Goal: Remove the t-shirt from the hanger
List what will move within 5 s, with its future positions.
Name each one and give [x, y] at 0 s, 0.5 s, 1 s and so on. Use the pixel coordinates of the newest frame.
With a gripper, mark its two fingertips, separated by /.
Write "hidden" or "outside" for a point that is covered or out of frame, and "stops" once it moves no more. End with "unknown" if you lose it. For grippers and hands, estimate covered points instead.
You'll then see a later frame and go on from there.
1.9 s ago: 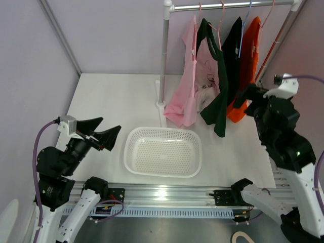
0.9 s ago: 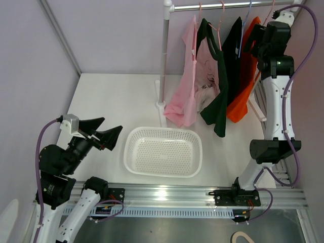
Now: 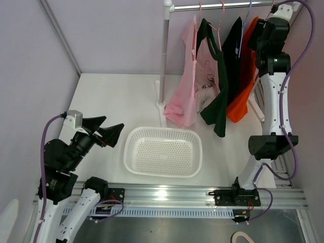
orange t-shirt: [245, 73] [246, 73] [247, 72] [246, 76] [245, 99] [239, 107] [238, 106] [240, 105] [238, 108] [236, 112] [233, 116]
black t-shirt: [232, 60] [232, 60] [232, 60] [231, 61] [230, 75] [229, 78] stops
green and white t-shirt: [212, 81] [212, 81] [212, 81] [211, 81] [206, 85] [205, 83] [208, 78] [207, 79] stops
pink wire hanger: [261, 33] [264, 32] [267, 30] [268, 33] [281, 66] [273, 68] [272, 63] [273, 62] [274, 61] stops
robot's left gripper: [106, 116]/[123, 123] [106, 116]/[123, 123] [107, 116]/[123, 122] [110, 117]/[126, 125] [136, 101]/[149, 116] [187, 107]/[195, 130] [211, 106]/[220, 131] [225, 107]/[233, 131] [236, 115]/[240, 129] [237, 122]/[237, 122] [231, 126]/[231, 126]
robot's right gripper: [254, 38]/[265, 40] [259, 40]/[259, 40] [267, 32]/[267, 32] [264, 40]/[264, 40] [274, 76]/[274, 76] [267, 73]/[267, 73] [260, 68]/[260, 68] [261, 68]/[261, 68] [262, 69]/[262, 69] [263, 69]/[263, 69] [271, 67]/[271, 67]

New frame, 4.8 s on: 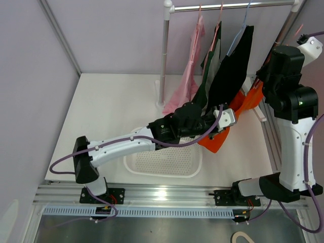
orange t-shirt: [233, 115] [234, 117] [236, 118] [238, 114] [229, 125] [176, 115] [135, 104] [156, 91] [159, 108] [156, 118] [154, 128]
black t-shirt: [229, 77] [227, 80] [225, 81] [227, 77] [226, 79] [226, 81] stops
green and white t-shirt: [207, 81] [201, 81] [198, 81] [202, 80] [203, 81] [203, 82] [204, 83] stops
pink wire hanger: [276, 61] [276, 62] [276, 65] [277, 70] [272, 52] [269, 41] [266, 32] [258, 35] [260, 41] stops
robot's left gripper: [233, 124]/[233, 124] [222, 131]/[222, 131] [230, 136]/[230, 136] [256, 101]/[256, 101] [241, 102]/[241, 102] [194, 49]/[194, 49] [143, 29]/[143, 29] [153, 37]/[153, 37] [151, 67]/[151, 67] [161, 102]/[161, 102] [152, 104]/[152, 104]
robot's right gripper: [270, 68]/[270, 68] [273, 66]/[273, 66] [276, 59]/[276, 59] [273, 69]/[273, 69] [272, 50]/[272, 50] [266, 39]/[266, 39] [267, 25]/[267, 25] [255, 35]/[255, 35] [251, 45]/[258, 48] [250, 44]/[264, 51] [252, 43]/[266, 50]

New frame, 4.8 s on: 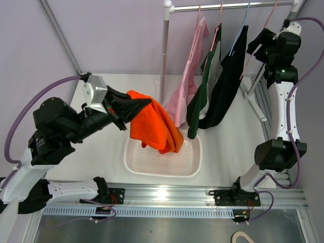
orange t-shirt: [154, 124] [157, 135] [162, 146] [166, 157] stops
black t-shirt: [226, 83] [226, 83] [226, 83] [226, 83] [226, 83] [226, 83] [224, 84] [224, 84] [225, 84] [225, 88] [224, 99]
blue wire hanger: [240, 32] [240, 32] [240, 32] [240, 32] [240, 32] [238, 32] [236, 33] [238, 33] [239, 34] [242, 39] [245, 51]
robot's left gripper: [151, 99]/[151, 99] [176, 132]/[176, 132] [176, 145]/[176, 145] [166, 139]/[180, 150] [162, 123]/[177, 138] [162, 124]/[177, 139] [160, 124]/[175, 139] [158, 125]/[172, 140] stops
robot's right gripper: [250, 44]/[264, 51] [250, 43]/[265, 49] [249, 27]/[268, 33] [222, 41]/[236, 45] [218, 41]/[232, 45] [219, 40]/[232, 43] [224, 40]/[236, 43] [229, 40]/[237, 42] [234, 41]/[239, 42] [236, 43]/[236, 43] [251, 38]/[251, 38]

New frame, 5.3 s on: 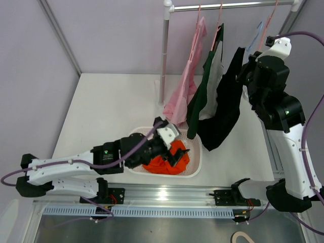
black t-shirt: [224, 106] [221, 108] [220, 102] [220, 99] [218, 100] [218, 103] [216, 110] [211, 105] [176, 95] [156, 115] [156, 138]
green and white t-shirt: [206, 86] [205, 86] [205, 84] [203, 84] [201, 85] [198, 84] stops
blue wire hanger: [248, 58] [243, 65] [237, 65] [235, 65] [236, 62] [239, 57] [248, 63] [248, 57] [247, 43] [241, 37] [242, 34]
robot's left gripper: [175, 129]/[189, 149] [201, 128]/[214, 150] [213, 120]/[227, 140] [222, 128]/[223, 129] [222, 136]/[222, 136] [217, 140]/[217, 140] [231, 92]/[231, 92] [227, 82]/[227, 82] [166, 45]/[166, 45] [145, 44]/[145, 44] [162, 102]/[162, 102]
robot's right gripper: [245, 66]/[245, 66] [239, 69]/[239, 69] [231, 73]/[231, 73] [231, 73]/[231, 73] [232, 67]/[232, 67] [244, 49]/[244, 49] [247, 64]/[247, 64] [251, 51]/[251, 51] [251, 36]/[251, 36] [241, 27]/[241, 27] [243, 23]/[243, 23]

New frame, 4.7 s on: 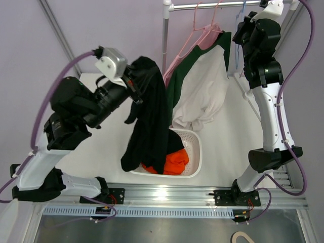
black t-shirt: [149, 124] [160, 147] [162, 150] stops
pink wire hanger: [213, 34] [213, 34] [213, 34] [213, 35] [213, 35] [213, 35] [213, 35] [213, 35] [213, 35] [213, 35] [205, 34]
robot's left gripper: [156, 66]/[156, 66] [163, 125]/[163, 125] [164, 146]/[164, 146] [154, 142]/[170, 150] [143, 113]/[161, 122] [147, 113]/[166, 124] [162, 88]/[182, 101] [176, 80]/[193, 95] [180, 81]/[196, 96] stops
robot's right gripper: [241, 24]/[241, 24] [245, 24]/[245, 24] [242, 34]/[242, 34] [241, 37]/[241, 37] [243, 37]/[243, 37] [242, 36]/[246, 37] [237, 34]/[243, 36] [208, 39]/[213, 41] [202, 41]/[207, 43] [200, 41]/[204, 42] [202, 44]/[202, 44]

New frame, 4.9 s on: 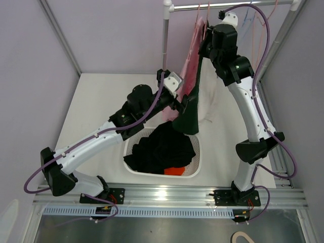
green and white t-shirt: [200, 89] [201, 85] [206, 100] [205, 118] [202, 112] [202, 105] [205, 104] [204, 108] [199, 115] [172, 107] [161, 121]
pink wire hanger: [206, 34] [205, 34] [214, 47] [213, 53] [208, 55] [215, 50] [220, 45] [217, 66] [228, 58] [233, 43] [228, 38]
robot's left gripper: [178, 79]/[194, 95] [180, 80]/[195, 97] [189, 94]/[204, 113] [186, 115]/[199, 136] [198, 118]/[208, 133] [208, 139]/[208, 139] [207, 151]/[207, 151] [218, 114]/[218, 114] [207, 91]/[207, 91] [164, 58]/[164, 58] [144, 62]/[144, 62]
robot's right gripper: [201, 44]/[202, 44] [206, 39]/[206, 39] [215, 53]/[215, 53] [212, 62]/[212, 62] [207, 63]/[207, 63] [214, 54]/[214, 54] [222, 40]/[222, 40] [214, 60]/[214, 60] [232, 56]/[232, 56] [231, 33]/[231, 33] [230, 28]/[230, 28]

